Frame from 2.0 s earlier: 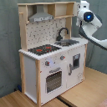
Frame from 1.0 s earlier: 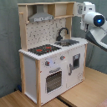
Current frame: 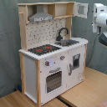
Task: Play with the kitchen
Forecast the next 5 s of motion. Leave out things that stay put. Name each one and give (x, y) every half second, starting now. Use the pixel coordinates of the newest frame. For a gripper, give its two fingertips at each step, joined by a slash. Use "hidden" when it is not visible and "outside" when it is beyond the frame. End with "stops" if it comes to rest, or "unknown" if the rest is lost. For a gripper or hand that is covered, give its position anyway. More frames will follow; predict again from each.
gripper: (94, 12)/(93, 23) (98, 13)/(97, 24) (101, 14)/(100, 25) (105, 15)/(105, 26) outside outside outside outside outside outside/(105, 15) (105, 2)/(102, 13)

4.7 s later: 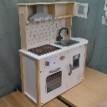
white toy microwave door: (81, 10) (81, 10) (81, 10) (81, 10) (81, 10) (81, 10) (81, 10) (80, 10) (80, 10) (78, 10) (75, 10)
gripper: (105, 3)/(104, 14) (104, 2)/(101, 13) (101, 2)/(99, 12) (100, 3)/(97, 13) (99, 4)/(97, 14) (99, 6)/(97, 12) (97, 9)/(97, 9) (94, 11)/(94, 11) (89, 11)/(89, 11) (84, 10)/(84, 10) (79, 10)/(79, 10)

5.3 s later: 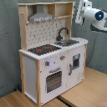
white toy microwave door: (73, 10) (71, 10) (69, 10) (67, 10) (65, 10) stops
gripper: (76, 10)/(76, 10) (72, 10)/(72, 10) (69, 9)/(69, 9) (66, 9)/(66, 9) (63, 10)/(63, 10) (61, 10)/(61, 10) (62, 6)/(62, 6) outside/(61, 9) outside/(64, 9) outside/(67, 10) (71, 1)/(69, 12)

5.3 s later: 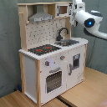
gripper: (72, 3)/(70, 13) (72, 8)/(71, 18) (69, 14)/(69, 23) (67, 24)/(68, 32) (68, 33)/(69, 40) (69, 41)/(71, 47) (69, 47)/(71, 53) (69, 51)/(70, 57) (68, 54)/(69, 61) (67, 55)/(68, 62) (65, 54)/(67, 61)

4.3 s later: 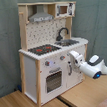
gripper: (67, 55)/(68, 62) (66, 54)/(67, 61) (64, 54)/(66, 62) (61, 55)/(63, 63) (61, 58)/(61, 59) stops

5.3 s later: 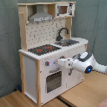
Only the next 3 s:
gripper: (62, 59)/(62, 59) (62, 59)/(62, 59) (62, 59)/(62, 59) (58, 60)/(65, 58) (58, 60)/(65, 59) (59, 59)/(66, 59) (61, 59)/(68, 58)

